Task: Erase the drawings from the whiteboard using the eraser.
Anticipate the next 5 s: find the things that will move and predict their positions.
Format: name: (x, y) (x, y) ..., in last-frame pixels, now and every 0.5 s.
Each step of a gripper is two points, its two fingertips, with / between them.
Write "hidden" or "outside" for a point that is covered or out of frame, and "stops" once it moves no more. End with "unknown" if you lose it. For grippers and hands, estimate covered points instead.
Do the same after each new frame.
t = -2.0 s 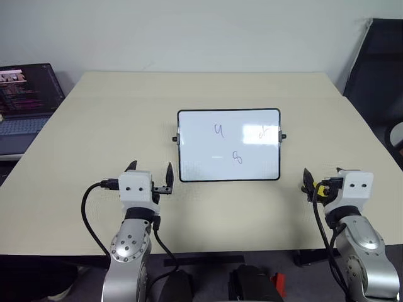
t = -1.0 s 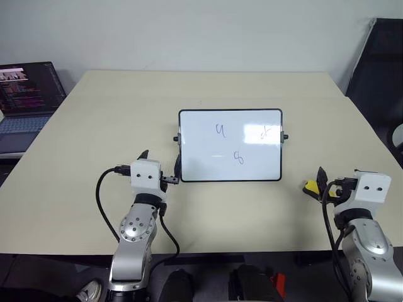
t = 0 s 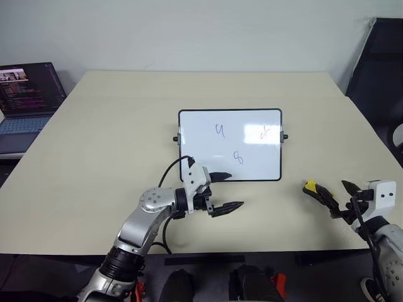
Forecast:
left gripper: (232, 176)/(244, 203) (233, 175)/(244, 203) (230, 175)/(242, 202) (230, 173)/(243, 200) (229, 169)/(241, 196) (227, 170)/(241, 196) (226, 170)/(239, 196) (225, 171)/(238, 197) (225, 173)/(238, 199) (224, 172)/(238, 198) (223, 167)/(237, 192)
right gripper: (315, 184)/(342, 181) (312, 183)/(336, 177) (300, 189)/(319, 181) (301, 186)/(322, 178) (303, 187)/(324, 181) (306, 181)/(327, 173) (300, 186)/(319, 179) (300, 189)/(319, 182) (301, 191)/(319, 183) (301, 190)/(318, 183) (302, 184)/(316, 181)

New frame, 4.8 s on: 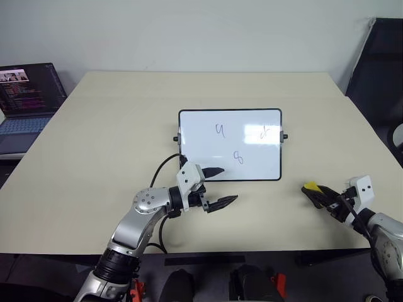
yellow and black eraser: (317, 194) (317, 183) (300, 153) (277, 126) (272, 120) (274, 126) (280, 130) (285, 133) (274, 137) (263, 142) (253, 146)
left gripper: (224, 170)/(238, 196) (221, 162)/(237, 185) (218, 151)/(235, 172) (217, 145)/(235, 165) (218, 144)/(236, 165) (218, 145)/(236, 166) (220, 145)/(237, 166) (221, 145)/(239, 167) (218, 145)/(236, 167) (215, 146)/(233, 167) (212, 147)/(230, 167)
right gripper: (302, 188)/(316, 185) (302, 177)/(317, 175) (286, 147)/(302, 144) (264, 121)/(279, 117) (259, 114)/(275, 110) (263, 120)/(277, 117) (269, 124)/(283, 121) (275, 127)/(289, 124) (262, 131)/(277, 128) (252, 135)/(266, 133) (241, 140)/(256, 137)

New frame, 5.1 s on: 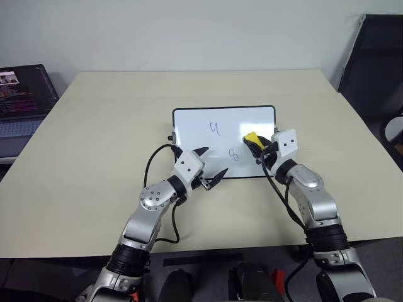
yellow and black eraser: (254, 144) (241, 124) (225, 128) (220, 123) (225, 118) (222, 126) (227, 132) (236, 136) (249, 139) (259, 139) (254, 145)
left gripper: (209, 148)/(229, 168) (188, 145)/(210, 162) (184, 144)/(206, 160) (184, 143)/(207, 160) (185, 143)/(207, 160) (185, 143)/(207, 160) (185, 143)/(208, 159) (186, 142)/(208, 158) (188, 144)/(210, 160) (192, 152)/(213, 170) (197, 156)/(218, 174)
right gripper: (243, 138)/(258, 136) (230, 118)/(244, 115) (214, 125)/(228, 121) (211, 121)/(224, 116) (215, 116)/(228, 110) (212, 124)/(225, 118) (217, 131)/(230, 124) (226, 135)/(239, 128) (239, 137)/(252, 131) (246, 136)/(262, 131) (243, 142)/(257, 138)

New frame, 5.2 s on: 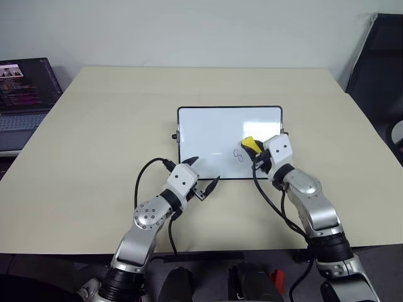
yellow and black eraser: (253, 148) (246, 155) (251, 147) (253, 161) (267, 150) (270, 149) (272, 149) (294, 162) (315, 177) (325, 184) (327, 185)
left gripper: (199, 157)/(220, 176) (198, 158)/(219, 176) (198, 158)/(219, 177) (198, 158)/(219, 176) (199, 157)/(220, 176) (200, 157)/(221, 176) (202, 157)/(223, 177) (211, 164)/(228, 186) (227, 176)/(236, 203) (232, 180)/(239, 209) (230, 177)/(239, 205)
right gripper: (241, 145)/(255, 140) (234, 153)/(247, 147) (240, 145)/(253, 140) (242, 159)/(255, 153) (257, 147)/(271, 142) (260, 147)/(273, 142) (262, 146)/(276, 142) (283, 158)/(297, 154) (303, 172)/(319, 169) (315, 175)/(334, 171) (317, 172)/(344, 163)

